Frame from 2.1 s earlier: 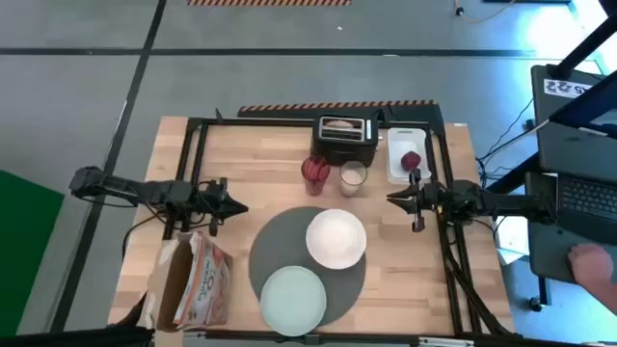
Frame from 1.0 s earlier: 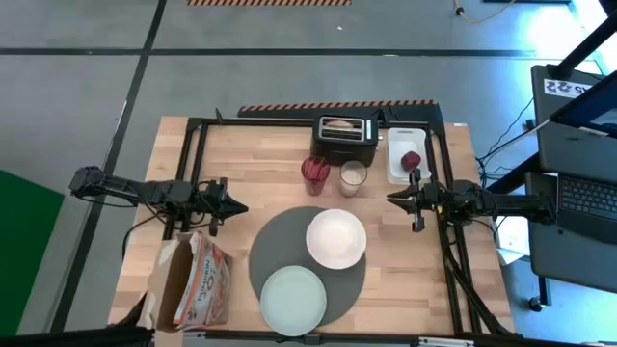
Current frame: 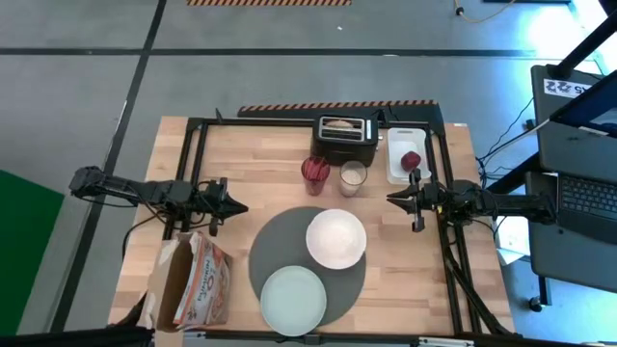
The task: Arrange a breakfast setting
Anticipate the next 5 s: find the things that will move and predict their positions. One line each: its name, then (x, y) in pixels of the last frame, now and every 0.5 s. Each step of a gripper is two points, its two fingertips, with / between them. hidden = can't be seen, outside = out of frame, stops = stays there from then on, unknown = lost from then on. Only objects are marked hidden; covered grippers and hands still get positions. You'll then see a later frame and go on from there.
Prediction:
robot's left gripper: (249, 209)/(248, 210) (249, 209)/(248, 210) (249, 209)/(248, 210) (246, 192)/(246, 192) (222, 154)/(222, 154) (192, 115)/(192, 115) (234, 125)/(233, 126) (239, 139)/(239, 139) (246, 167)/(246, 167) (224, 200)/(224, 200) (227, 197)/(227, 197)
robot's right gripper: (387, 200)/(387, 196) (387, 200)/(387, 196) (395, 175)/(395, 173) (412, 152)/(412, 151) (417, 148)/(417, 148) (432, 137)/(432, 138) (430, 141)/(429, 140) (437, 138)/(437, 137) (408, 142)/(409, 140) (379, 144)/(380, 142) (359, 158)/(360, 155)

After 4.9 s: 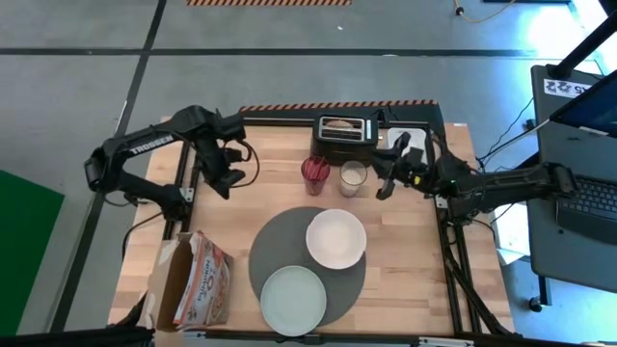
robot's left gripper: (228, 198)/(228, 198) (224, 194)/(229, 196) (200, 232)/(224, 232) (192, 229)/(215, 233) (199, 224)/(220, 230) (197, 230)/(222, 233) (195, 247)/(223, 245) (196, 251)/(223, 250) (194, 253)/(221, 252) (190, 255)/(218, 256) (189, 256)/(217, 258)
robot's right gripper: (361, 154)/(362, 151) (358, 167)/(359, 163) (358, 170)/(359, 167) (358, 170)/(359, 166) (358, 170)/(358, 166) (358, 173)/(358, 170) stops

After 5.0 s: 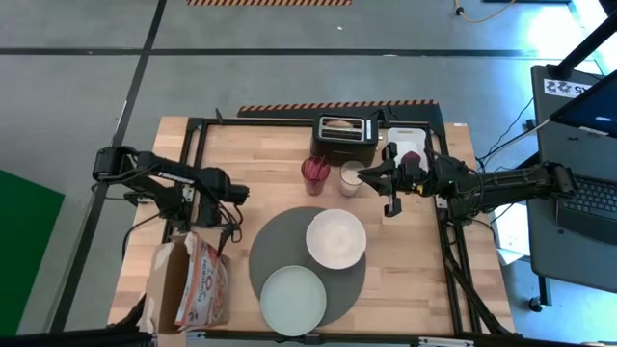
cereal box: (187, 283) (184, 289) (183, 287) (193, 275) (211, 259) (217, 248) (224, 239) (234, 232) (244, 226) (248, 223) (254, 216)
robot's left gripper: (189, 256)/(217, 258) (190, 259)/(216, 262) (197, 259)/(211, 261) (212, 249)/(221, 248) (216, 238)/(223, 236) (216, 228)/(223, 225) (226, 214)/(232, 211) (239, 204)/(244, 200) (241, 209)/(248, 204) (244, 206)/(252, 201) (242, 204)/(258, 193)

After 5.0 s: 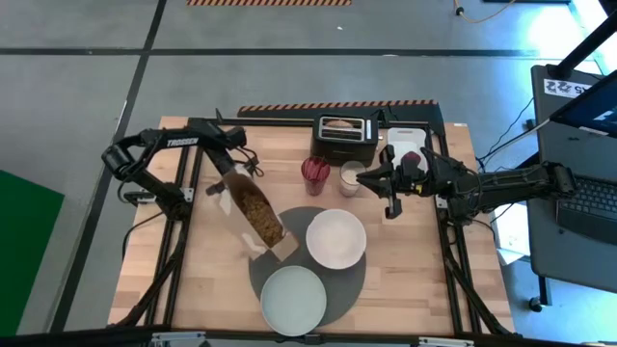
robot's left gripper: (242, 204)/(258, 193) (244, 192)/(260, 177) (248, 184)/(262, 168) (274, 118)/(273, 106) (244, 98)/(223, 102) (237, 154)/(208, 164) (220, 189)/(212, 203) (206, 224)/(211, 237) (216, 229)/(224, 244) (221, 209)/(230, 224) (221, 199)/(228, 213)
robot's right gripper: (356, 180)/(356, 176) (357, 180)/(356, 177) (357, 179)/(356, 176) (360, 172)/(360, 169) (365, 158)/(366, 155) (366, 145)/(367, 142) (337, 149)/(338, 145) (329, 152)/(330, 149) (326, 164)/(327, 160) (326, 180)/(326, 177) (314, 238)/(313, 234)

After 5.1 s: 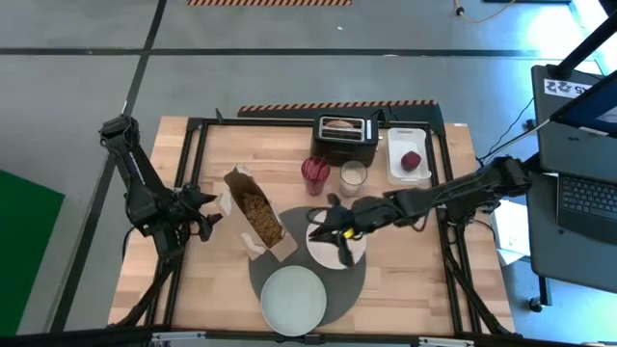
cereal box: (254, 216) (254, 216) (254, 216) (254, 216) (254, 216) (253, 211) (251, 207) (254, 195) stops
robot's left gripper: (221, 198)/(228, 212) (228, 198)/(232, 208) (229, 191)/(232, 196) (238, 188)/(238, 189) (247, 187)/(247, 187) (250, 194)/(250, 194) (247, 202)/(247, 202) (247, 207)/(247, 207) (246, 216)/(246, 216) (245, 220)/(245, 220) (237, 217)/(237, 217)
robot's right gripper: (308, 241)/(307, 238) (300, 255)/(299, 252) (285, 248)/(286, 247) (282, 252)/(282, 251) (286, 248)/(286, 248) (286, 238)/(286, 237) (286, 230)/(286, 229) (287, 213)/(288, 212) (291, 199)/(292, 199) (295, 197)/(295, 197) (296, 196)/(296, 195)

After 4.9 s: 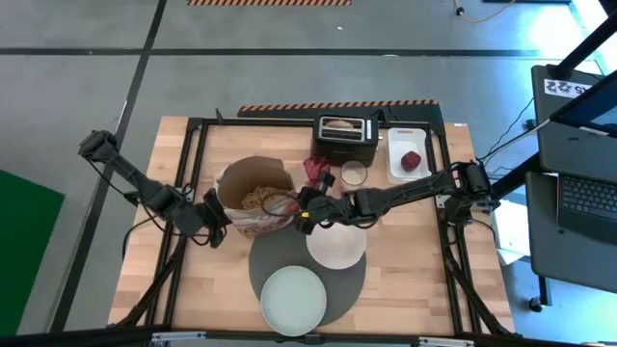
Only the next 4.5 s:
cereal box: (255, 197) (255, 182) (259, 168) stops
robot's left gripper: (240, 219)/(240, 219) (235, 219)/(235, 219) (234, 216)/(234, 216) (235, 210)/(235, 210) (229, 168)/(231, 172) (227, 140)/(240, 143) (240, 110)/(250, 117) (248, 117)/(255, 123) (244, 133)/(251, 138) (248, 137)/(249, 137)
robot's right gripper: (296, 197)/(296, 196) (309, 186)/(309, 185) (311, 183)/(311, 183) (294, 187)/(294, 187) (290, 190)/(290, 190) (282, 195)/(282, 195) (284, 208)/(284, 208) (285, 213)/(285, 213) stops

